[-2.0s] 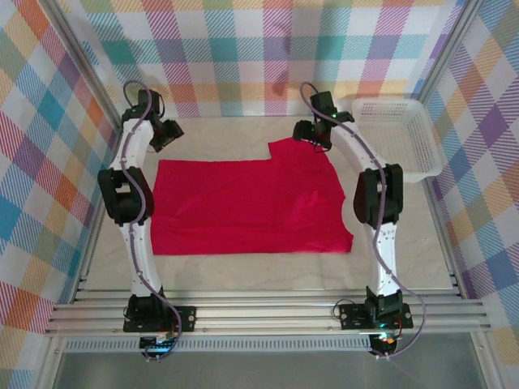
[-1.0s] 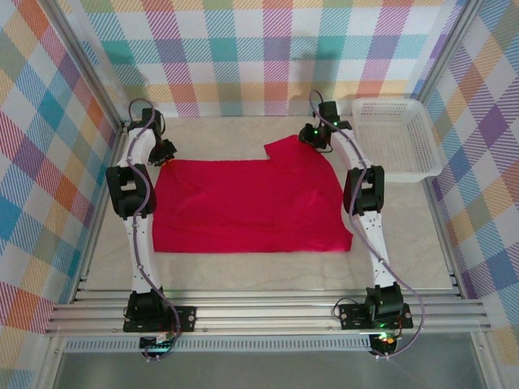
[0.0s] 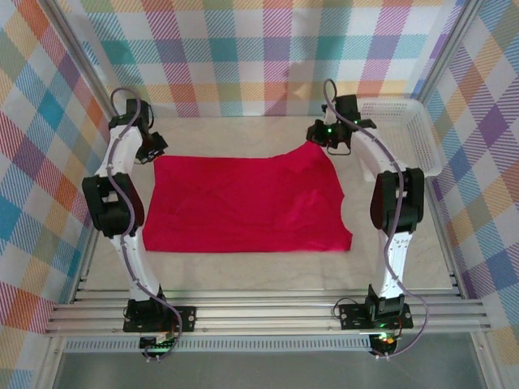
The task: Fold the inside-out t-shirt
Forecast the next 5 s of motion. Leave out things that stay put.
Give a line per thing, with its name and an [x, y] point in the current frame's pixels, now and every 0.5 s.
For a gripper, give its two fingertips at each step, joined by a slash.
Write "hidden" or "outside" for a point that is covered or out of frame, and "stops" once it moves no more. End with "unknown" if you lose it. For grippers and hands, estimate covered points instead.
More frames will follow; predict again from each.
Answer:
red t-shirt: [250, 201] [248, 209] [246, 215] stops
robot's left gripper: [156, 157]/[157, 156] [151, 180]/[153, 179] [151, 197]/[153, 196] [147, 192]/[148, 191] [150, 218]/[152, 217] [160, 195]/[170, 188] [169, 197]/[178, 190] [169, 196]/[178, 190] [170, 199]/[178, 192] [175, 198]/[183, 192] [179, 200]/[188, 194]
robot's right gripper: [308, 136]/[308, 136] [320, 165]/[320, 165] [326, 193]/[326, 193] [332, 191]/[332, 191] [332, 220]/[333, 220] [312, 188]/[326, 192] [289, 188]/[305, 188] [295, 194]/[296, 194] [282, 236]/[292, 236] [297, 189]/[311, 192] [304, 220]/[321, 222]

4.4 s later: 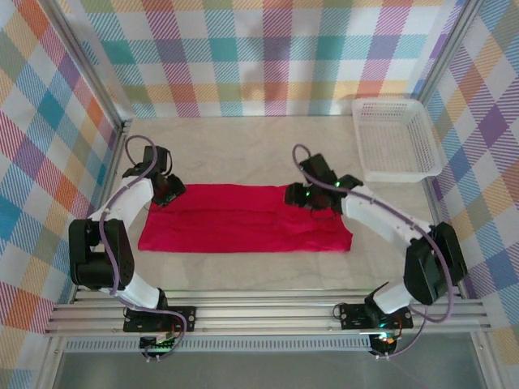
red t-shirt: [246, 218] [246, 218] [246, 218] [247, 217] [251, 212] [252, 210] [252, 210] [252, 210] [250, 211] [268, 210] [258, 209]
robot's left gripper: [172, 198]/[181, 192] [178, 200]/[187, 194] [180, 199]/[189, 193] [180, 197]/[189, 190] [173, 198]/[180, 191] [169, 185]/[177, 177] [171, 191]/[179, 184] [172, 191]/[180, 184] [170, 189]/[178, 182] [202, 186]/[210, 180] [189, 188]/[196, 181]
robot's right gripper: [290, 198]/[303, 200] [303, 210]/[320, 212] [301, 239]/[319, 240] [305, 199]/[323, 205] [314, 194]/[334, 202] [323, 191]/[347, 199] [316, 201]/[335, 206] [323, 199]/[343, 202] [326, 204]/[326, 204] [348, 191]/[348, 191] [320, 180]/[320, 180]

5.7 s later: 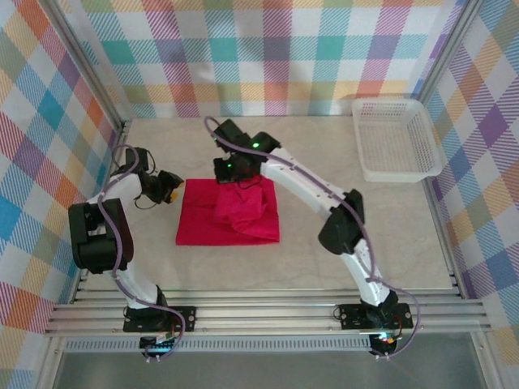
robot's left gripper: [177, 193]/[182, 185] [168, 196]/[173, 188] [194, 200]/[202, 193] [216, 218]/[227, 212] [204, 222]/[204, 221] [171, 213]/[183, 209] [214, 191]/[235, 187] [234, 202]/[240, 203] [214, 208]/[214, 208] [185, 237]/[185, 237] [175, 205]/[195, 201]
robot's right gripper: [223, 177]/[224, 177] [200, 193]/[219, 191] [255, 182]/[260, 183] [255, 201]/[258, 201] [258, 206]/[261, 207] [256, 206]/[261, 207] [261, 197]/[269, 198] [270, 195]/[278, 197] [258, 202]/[264, 203] [254, 199]/[264, 201] [254, 198]/[264, 200]

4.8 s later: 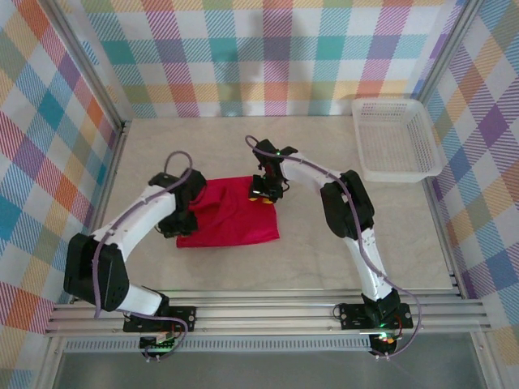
red t-shirt: [227, 212] [226, 213] [226, 213] [225, 211] [225, 211] [221, 210] [241, 212] [248, 215] [256, 218] stops
robot's left gripper: [174, 236]/[181, 235] [208, 191]/[226, 189] [201, 182]/[201, 182] [165, 183]/[176, 183] [199, 189]/[215, 182] [199, 217]/[213, 212] [221, 180]/[237, 179] [214, 197]/[228, 192] [231, 191]/[245, 186] [210, 178]/[227, 169] [227, 191]/[240, 182]
robot's right gripper: [254, 198]/[264, 201] [253, 198]/[264, 200] [254, 199]/[264, 201] [253, 199]/[263, 201] [252, 178]/[261, 180] [265, 190]/[272, 191] [279, 236]/[286, 237] [260, 194]/[266, 196] [284, 225]/[290, 227] [290, 188]/[310, 193] [283, 189]/[297, 194]

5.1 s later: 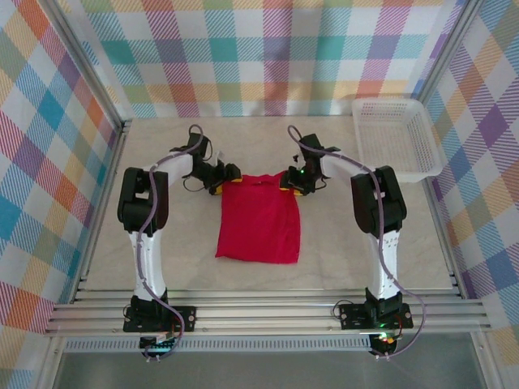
red t-shirt: [259, 219] [261, 218] [260, 159] [257, 155] [253, 204] [250, 197] [249, 199] [232, 189] [204, 169] [195, 165] [186, 160]
robot's left gripper: [229, 189]/[242, 181] [247, 190]/[247, 189] [242, 149]/[243, 148] [229, 136]/[230, 135] [228, 209]/[229, 209] [219, 204]/[220, 203] [200, 180]/[220, 173] [243, 200]/[267, 193] [198, 167]/[222, 164] [182, 156]/[206, 153] [163, 172]/[192, 168]
robot's right gripper: [282, 188]/[291, 192] [287, 191]/[288, 191] [287, 157]/[288, 157] [286, 140]/[287, 141] [284, 206]/[285, 206] [275, 188]/[275, 189] [279, 181]/[289, 184] [304, 186]/[314, 190] [308, 194]/[318, 198] [302, 179]/[322, 184] [337, 194]/[366, 192]

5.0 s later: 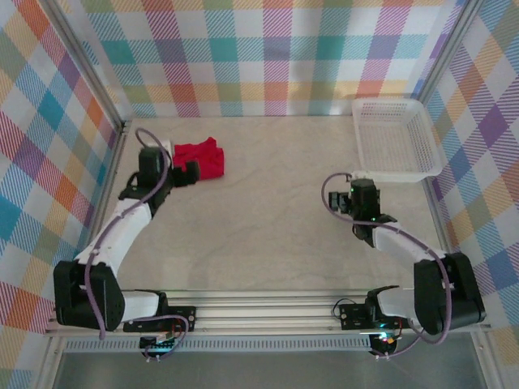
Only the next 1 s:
robot's left gripper: [163, 170]/[192, 166] [162, 198]/[190, 195] [163, 194]/[190, 191]
robot's right gripper: [337, 193]/[366, 192] [346, 185]/[373, 186] [346, 186]/[373, 188]

